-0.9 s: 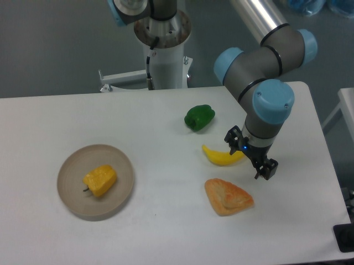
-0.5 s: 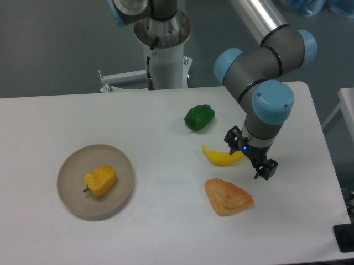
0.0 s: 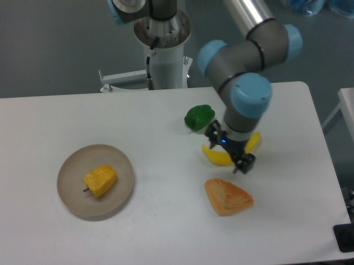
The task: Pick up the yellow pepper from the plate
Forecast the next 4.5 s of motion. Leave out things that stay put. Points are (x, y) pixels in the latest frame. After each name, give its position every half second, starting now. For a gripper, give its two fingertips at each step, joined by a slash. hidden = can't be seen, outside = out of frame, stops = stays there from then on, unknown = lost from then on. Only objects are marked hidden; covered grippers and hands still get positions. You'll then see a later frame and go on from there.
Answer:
yellow pepper: (100, 181) (100, 181) (100, 181) (100, 181) (100, 181) (99, 179) (103, 177) (144, 168) (197, 161) (223, 160)
gripper: (240, 173)/(218, 151) (175, 157)/(151, 139) (131, 164)/(108, 147) (116, 181)/(94, 165) (112, 184)/(91, 167) (107, 183)/(97, 174) (104, 175)/(104, 175) (143, 169)/(143, 168) (202, 160)/(201, 159) (229, 158)/(228, 157)

